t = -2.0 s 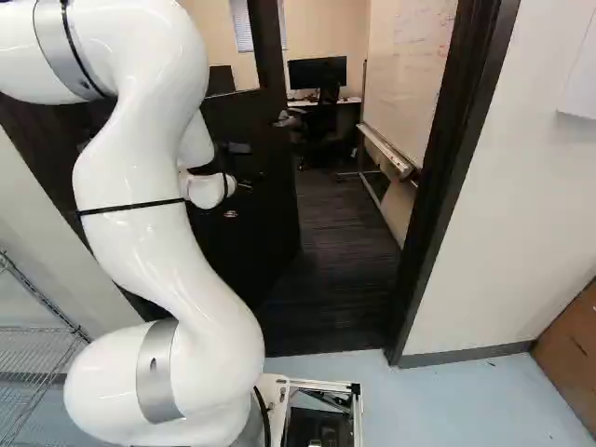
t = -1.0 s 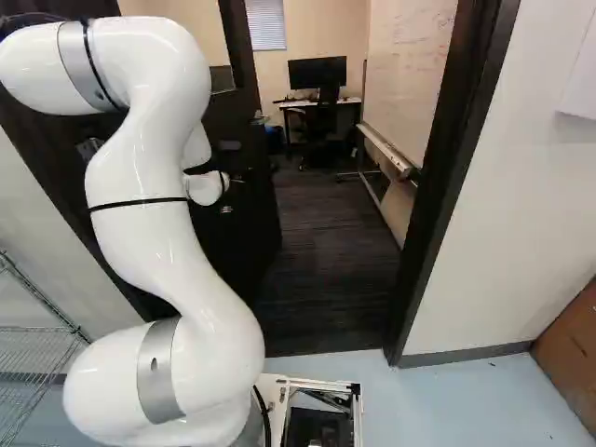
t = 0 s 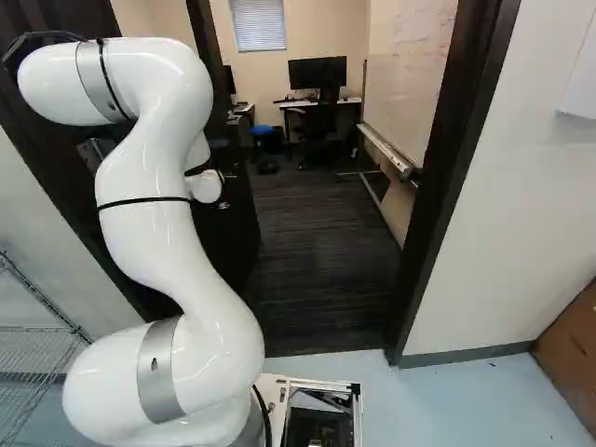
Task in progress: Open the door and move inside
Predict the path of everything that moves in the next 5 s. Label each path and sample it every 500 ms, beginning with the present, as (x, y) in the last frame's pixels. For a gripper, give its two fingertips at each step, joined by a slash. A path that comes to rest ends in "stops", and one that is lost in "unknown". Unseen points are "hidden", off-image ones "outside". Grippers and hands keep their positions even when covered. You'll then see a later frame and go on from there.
black two-finger gripper: (201, 163)/(237, 165) (198, 162)/(234, 164) (198, 161)/(234, 163) (203, 161)/(240, 163) (208, 161)/(245, 162) (213, 162)/(253, 163) (220, 164)/(264, 165) (226, 169)/(276, 170) (227, 180)/(284, 181) (227, 191)/(291, 193) (225, 203)/(296, 204)

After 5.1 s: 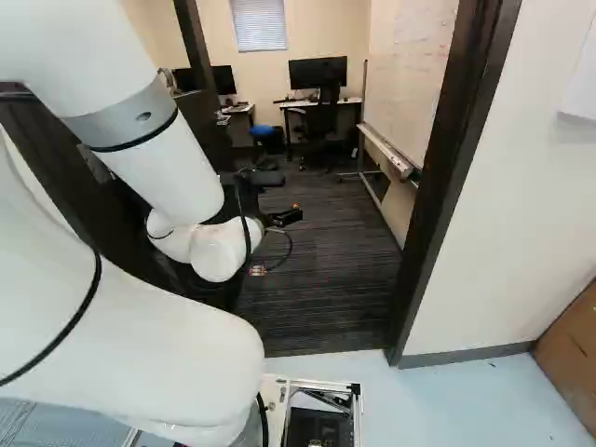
dark wooden door with glass pane: (157, 150) (157, 150) (156, 151) (150, 155) (142, 163) (133, 171) (130, 186) (124, 199) (115, 210) (107, 220) (99, 231)

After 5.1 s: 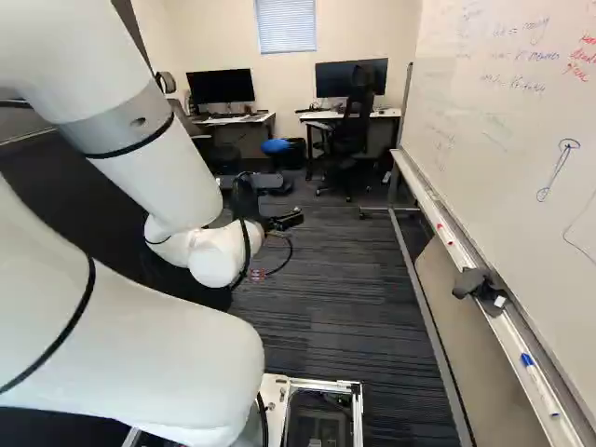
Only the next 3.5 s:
dark wooden door with glass pane: (97, 233) (88, 246) (77, 263) (62, 284) (41, 317) (27, 353) (20, 379) (19, 386)

